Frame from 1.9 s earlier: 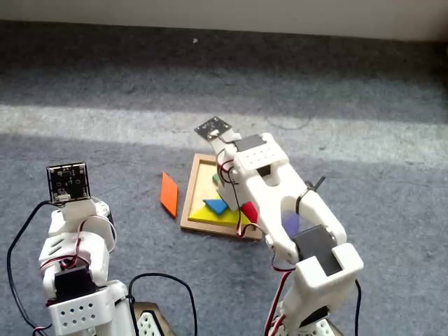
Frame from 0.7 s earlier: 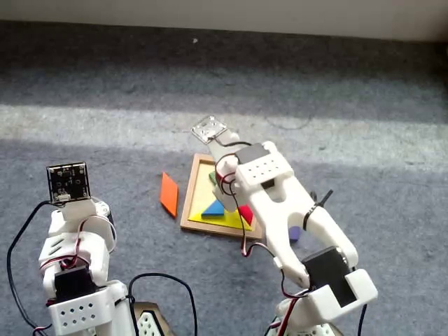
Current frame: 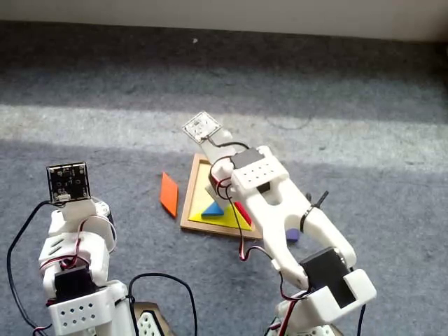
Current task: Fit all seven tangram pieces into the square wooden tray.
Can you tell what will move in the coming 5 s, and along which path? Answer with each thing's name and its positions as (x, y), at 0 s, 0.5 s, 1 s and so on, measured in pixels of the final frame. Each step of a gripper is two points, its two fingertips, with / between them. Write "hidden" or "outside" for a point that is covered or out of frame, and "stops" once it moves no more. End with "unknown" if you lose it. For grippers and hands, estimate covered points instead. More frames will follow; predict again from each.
blue triangle piece: (214, 209) (214, 209) (209, 204) (203, 197) (203, 196) (205, 195) (207, 193) (207, 193) (206, 195) stops
right gripper: (223, 207)/(230, 204) (225, 219)/(232, 215) (224, 216)/(230, 212) (220, 209)/(227, 206) (217, 212)/(223, 208) (220, 210)/(226, 207) (223, 209)/(229, 206) (220, 207)/(226, 204) (213, 205)/(219, 202) (211, 207)/(218, 203) (210, 208)/(216, 204)

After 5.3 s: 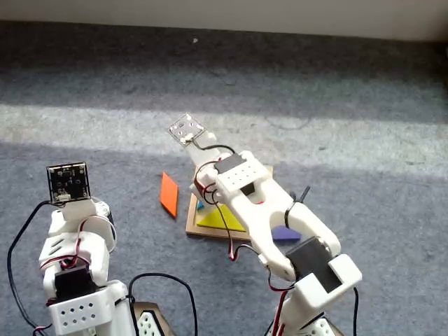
blue triangle piece: (206, 198) (211, 206) (211, 205) hidden (221, 196) stops
purple triangle piece: (286, 230) (286, 230) (286, 230) (286, 230) (286, 230) (286, 230) (286, 230) (286, 230) (284, 217) (281, 196) (277, 191)
right gripper: (209, 209)/(215, 205) (213, 214)/(219, 211) (211, 213)/(217, 210) (220, 213)/(227, 210) (248, 214)/(257, 210) (268, 225)/(285, 223) (266, 225)/(290, 227) (268, 227)/(289, 230) (269, 224)/(289, 226) (270, 217)/(289, 215) (271, 211)/(286, 208)

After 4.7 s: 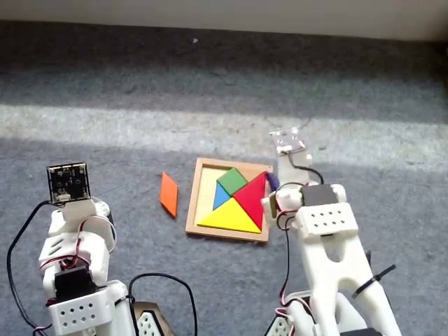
purple triangle piece: (279, 187) (276, 193) (274, 196) (274, 191) (277, 188) (278, 187) (277, 187) hidden (279, 185) (277, 181) (267, 182)
right gripper: (271, 214)/(288, 211) (270, 208)/(285, 205) (288, 202)/(297, 200) (286, 213)/(294, 211) (281, 192)/(289, 191) (269, 187)/(277, 186) (263, 188)/(271, 186) (254, 188)/(261, 186) (259, 181)/(267, 178) (276, 179)/(284, 177) (270, 185)/(277, 183)

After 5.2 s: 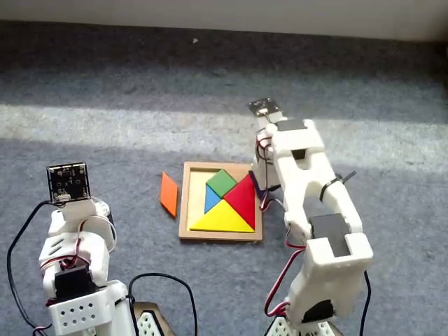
purple triangle piece: (262, 185) hidden (244, 188) (233, 184) (216, 183) (218, 184) (221, 184) (223, 184) (224, 183) (210, 176) (197, 176)
left gripper: (91, 210)/(98, 209) (91, 210)/(98, 209) (91, 210)/(98, 209) (91, 210)/(98, 209) (91, 210)/(98, 209) (128, 203)/(135, 203) (166, 195)/(173, 197) (203, 188)/(210, 191) (214, 182)/(221, 186) (202, 173)/(209, 176) (194, 173)/(201, 176)
right gripper: (262, 188)/(270, 186) (230, 204)/(237, 201) (242, 196)/(249, 193) (240, 195)/(247, 192) (227, 190)/(234, 187) (255, 195)/(262, 194) (283, 201)/(290, 201) (311, 207)/(318, 208) stops

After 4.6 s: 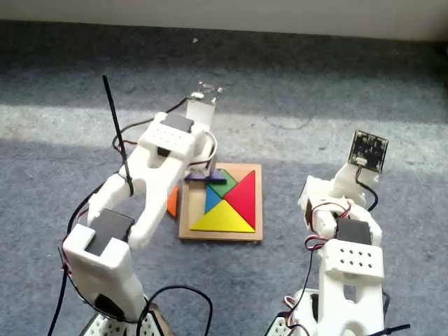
purple triangle piece: (206, 174) (195, 177) hidden hidden hidden hidden (194, 167) (194, 167) (195, 168) (197, 171) (200, 172)
left gripper: (198, 171)/(205, 174) (193, 173)/(200, 176) (191, 182)/(198, 185) (188, 189)/(195, 192) (179, 180)/(186, 183) (170, 171)/(177, 173) (167, 164)/(174, 166) (171, 166)/(178, 169) (179, 170)/(186, 172) (184, 175)/(191, 177) (189, 174)/(196, 176)

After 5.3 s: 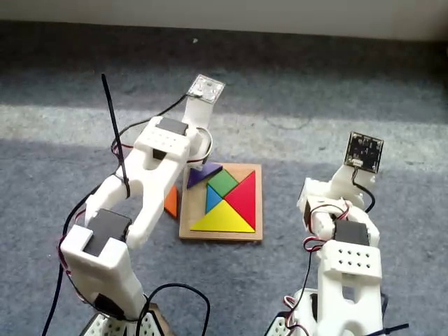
left gripper: (191, 167)/(198, 169) (199, 171)/(206, 174) (203, 176)/(210, 178) (197, 178)/(204, 181) (174, 173)/(181, 176) (159, 179)/(169, 181) (156, 191)/(170, 192) (158, 193)/(175, 195) (160, 195)/(180, 198) (164, 198)/(183, 201) (167, 200)/(186, 204)

